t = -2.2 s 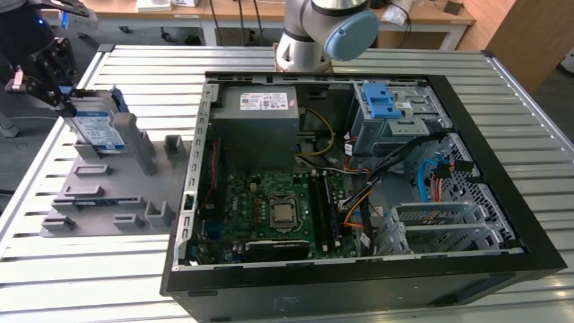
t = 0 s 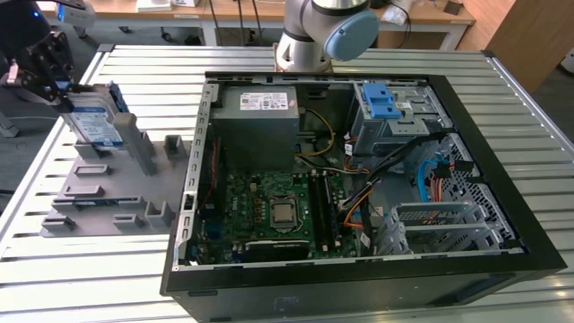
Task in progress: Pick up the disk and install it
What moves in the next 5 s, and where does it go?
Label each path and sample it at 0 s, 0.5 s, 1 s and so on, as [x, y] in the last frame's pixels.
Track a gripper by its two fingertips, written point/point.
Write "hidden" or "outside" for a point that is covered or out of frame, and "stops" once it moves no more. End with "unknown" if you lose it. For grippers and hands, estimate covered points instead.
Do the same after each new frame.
hard drive in blue caddy: [97, 119] [96, 119] [95, 117] [95, 116] [94, 115] [94, 114] [93, 112] [92, 110] stops
gripper: [72, 101]/[66, 112] [72, 100]/[65, 111] [71, 99]/[64, 110] [70, 97]/[63, 108] [69, 96]/[63, 107] [69, 95]/[62, 106] [68, 94]/[61, 105] [67, 93]/[60, 104] [66, 91]/[59, 102] stops

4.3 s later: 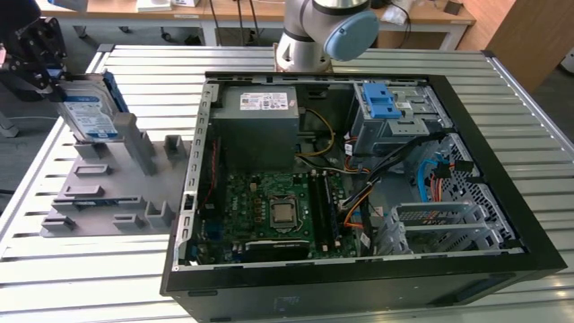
hard drive in blue caddy: [91, 109] [91, 107] [90, 106] [89, 105] [89, 104] [88, 103] [87, 101] [87, 100] stops
gripper: [65, 90]/[58, 101] [65, 89]/[57, 100] [64, 88]/[56, 98] [63, 86]/[55, 97] [62, 85]/[54, 96] [61, 84]/[54, 95] [60, 82]/[53, 93] [59, 81]/[52, 92] [58, 79]/[50, 90] stops

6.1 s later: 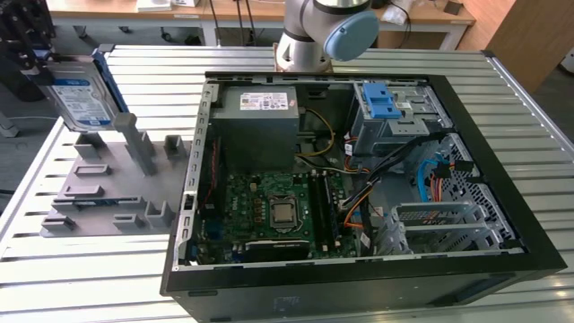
hard drive in blue caddy: [83, 94] [83, 93] [82, 91] [81, 90] [80, 89] [80, 88] [79, 86] [78, 84] [77, 82] stops
gripper: [54, 74]/[46, 84] [53, 72]/[45, 83] [52, 70]/[44, 81] [51, 69]/[43, 80] [50, 67]/[42, 78] [49, 66]/[41, 77] [48, 64]/[40, 75] [47, 63]/[39, 73] [46, 61]/[37, 72] stops

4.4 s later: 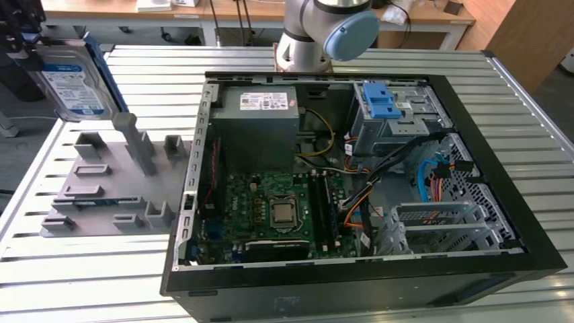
hard drive in blue caddy: [76, 81] [75, 79] [74, 77] [73, 76] [72, 74] [70, 72] [69, 70] [68, 68] [67, 66] [66, 64] [65, 62]
gripper: [45, 59]/[36, 70] [44, 57]/[35, 68] [42, 56]/[34, 66] [41, 54]/[32, 65] [40, 52]/[31, 63] [39, 50]/[30, 61] [37, 48]/[28, 59] [36, 46]/[26, 56] [34, 43]/[25, 54] [33, 41]/[23, 52] [32, 39]/[22, 50]

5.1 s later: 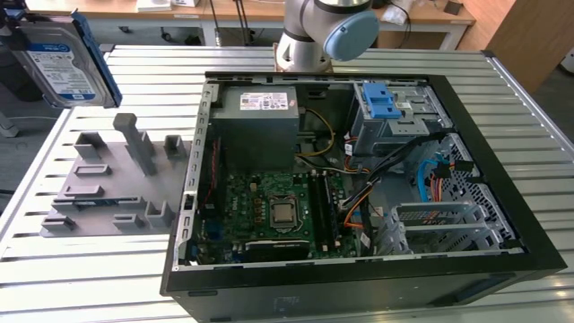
hard drive in blue caddy: [65, 62] [65, 62] [65, 62] [64, 61] [63, 59] [61, 55] [60, 53] [59, 52] stops
gripper: [31, 39]/[22, 49] [31, 39]/[21, 49] [31, 38]/[21, 49] [31, 38]/[21, 49] [29, 36]/[19, 46] [27, 32]/[17, 42] [25, 29]/[15, 40] [24, 27]/[13, 38] stops

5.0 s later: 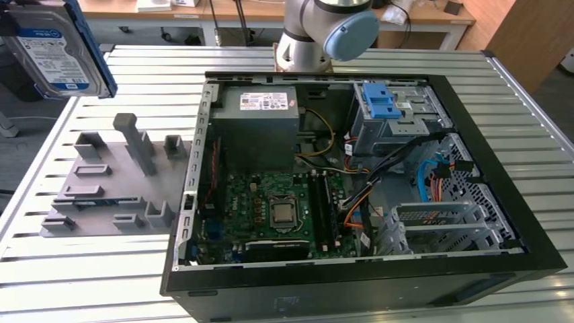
hard drive in blue caddy: [56, 49] [56, 49] [56, 48] [55, 47] [55, 46] [54, 45] [53, 43] [51, 40] [49, 37] [46, 31] [42, 26]
gripper: [22, 25]/[11, 35] [21, 24]/[11, 34] [21, 23]/[10, 33] [20, 22]/[10, 33] [20, 22]/[9, 32] [19, 20]/[8, 31] [18, 18]/[7, 29] [16, 15]/[5, 26] [13, 11]/[2, 21] [9, 5]/outside outside

